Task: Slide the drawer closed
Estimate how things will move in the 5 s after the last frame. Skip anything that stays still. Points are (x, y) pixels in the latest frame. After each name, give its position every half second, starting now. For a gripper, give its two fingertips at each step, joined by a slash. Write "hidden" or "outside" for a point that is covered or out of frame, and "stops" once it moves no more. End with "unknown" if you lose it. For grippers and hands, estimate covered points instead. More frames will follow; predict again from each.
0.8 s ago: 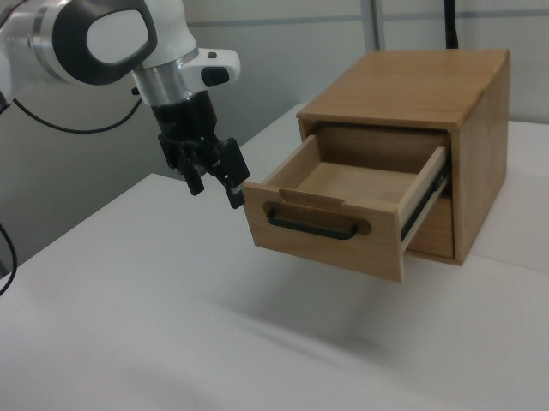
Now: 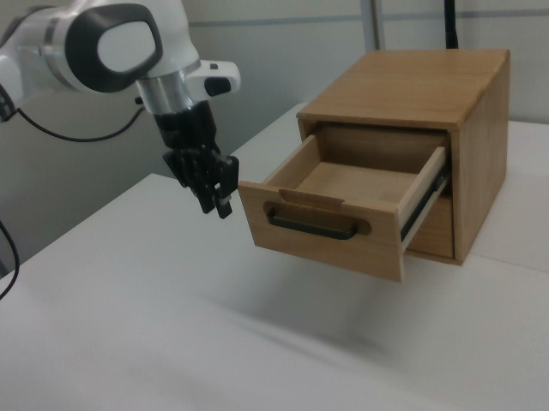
wooden drawer with black handle: (347, 200) (347, 200) (351, 196) (369, 174) (388, 152) (393, 146) (395, 143) stops
gripper: (228, 212)/(210, 208) (246, 243)/(245, 243) (283, 237)/(282, 236) (314, 206)/(314, 206) (349, 174)/(349, 174) (356, 170)/(356, 170) (361, 175)/(361, 175) (361, 176)/(360, 176) (364, 184)/(363, 184) (362, 186)/(361, 186) (333, 179)/(332, 179)

